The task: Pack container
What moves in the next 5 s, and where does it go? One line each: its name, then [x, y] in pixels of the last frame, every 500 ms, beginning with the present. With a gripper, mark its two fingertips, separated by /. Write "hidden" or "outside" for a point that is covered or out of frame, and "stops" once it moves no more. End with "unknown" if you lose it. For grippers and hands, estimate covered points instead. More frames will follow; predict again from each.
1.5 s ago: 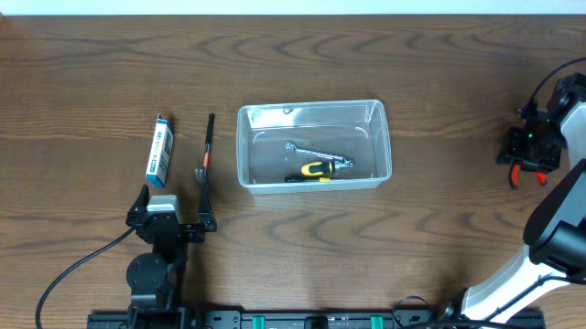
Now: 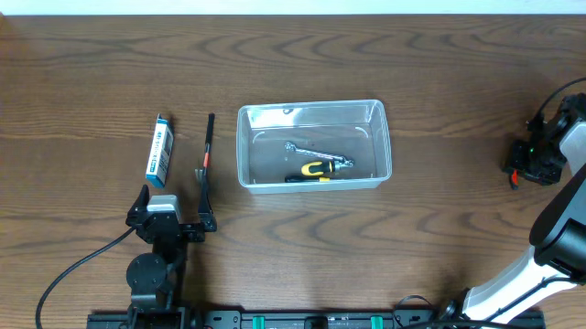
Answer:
red-handled pliers: [527, 168] [527, 168] [527, 168] [527, 160] [521, 142] [495, 101] hidden [323, 96] [325, 116] [333, 130] [340, 140]
robot's right gripper: [506, 169]/[528, 176] [503, 170]/[524, 177] [506, 170]/[518, 174] [512, 173]/[513, 173] [510, 143]/[512, 143] [462, 89]/[464, 88] [380, 86]/[382, 85] [328, 113]/[329, 112] [327, 128]/[328, 126] [333, 145]/[335, 144] [335, 144]/[345, 135]

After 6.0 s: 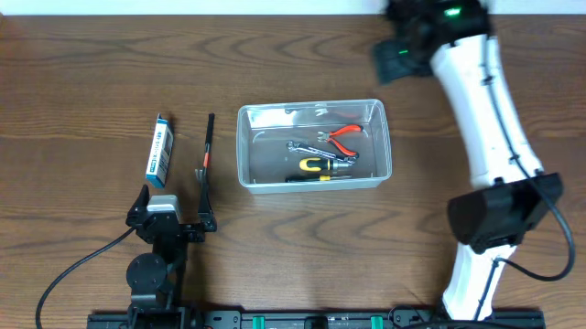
robot's left gripper: [154, 184]/[203, 184] [154, 184]/[203, 184] [154, 184]/[203, 184] [154, 184]/[203, 184] [151, 178]/[201, 177] [139, 117]/[194, 119] [156, 132]/[206, 136] [174, 152]/[218, 152] [180, 161]/[215, 161] [187, 174]/[217, 174] [193, 175]/[214, 175]
robot's right gripper: [384, 70]/[423, 62] [467, 63]/[518, 68] stops

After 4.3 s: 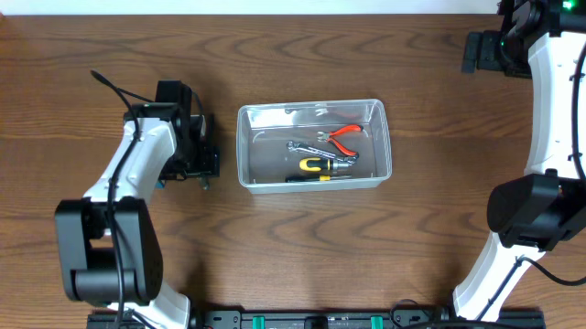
robot's left gripper: [185, 170]/[216, 170] [192, 176]/[214, 176] [195, 173]/[214, 173] [196, 172]/[214, 172] [197, 172]/[215, 171] [197, 172]/[215, 171] [196, 171]/[217, 171] [197, 178]/[218, 177] [198, 177]/[215, 176] [202, 177]/[212, 177] [206, 175]/[209, 175]

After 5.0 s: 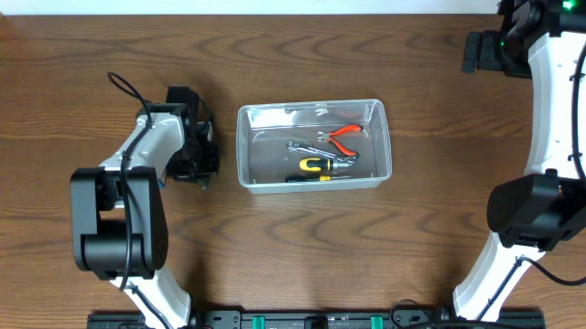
small hammer with black and orange handle: [207, 153] [202, 138] [197, 124] [209, 113] [244, 114] [272, 134] [293, 151] stops
robot's left gripper: [206, 175]/[209, 175] [201, 159]/[202, 159] [198, 153]/[199, 153] [193, 126]/[194, 126] [246, 128]/[246, 128] [282, 145]/[283, 146] [287, 157]/[287, 158] [277, 153]/[286, 160] [273, 150]/[289, 161] [252, 85]/[277, 100] [136, 108]/[169, 112]

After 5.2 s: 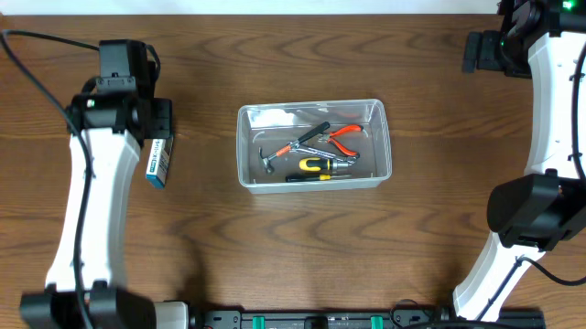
blue and white box: [159, 152] [159, 152] [159, 152] [159, 152] [159, 152] [159, 152] [159, 152] [160, 152] [160, 152] [181, 142] [208, 130]
robot's left gripper: [126, 116]/[160, 119] [141, 139]/[174, 143] [150, 149]/[181, 152] [149, 153]/[179, 155] [151, 151]/[177, 152] [156, 152]/[175, 153] [158, 153]/[172, 153] [164, 153]/[167, 153] [164, 153]/[167, 153] [153, 133]/[156, 133] [177, 103]/[181, 104]

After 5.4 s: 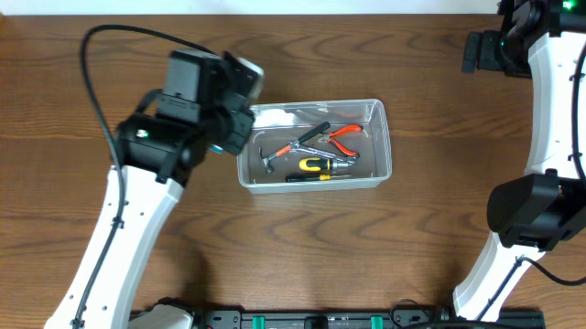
blue and white box: [229, 120] [289, 144] [316, 160] [319, 164] [322, 167] [315, 166] [311, 171] stops
robot's left gripper: [243, 108]/[246, 111] [298, 132]/[300, 135] [321, 157]/[323, 160] [320, 161]/[324, 167] [302, 141]/[328, 173] [267, 102]/[302, 133] [144, 82]/[199, 88] [87, 96]/[144, 86] stops
robot's right gripper: [469, 64]/[521, 69] [469, 64]/[521, 69] [469, 64]/[521, 69] [469, 64]/[521, 69] [469, 64]/[521, 69] [469, 64]/[521, 69] [469, 64]/[521, 69] [469, 64]/[521, 69] [469, 64]/[521, 69] [482, 37]/[549, 39] [520, 75]/outside

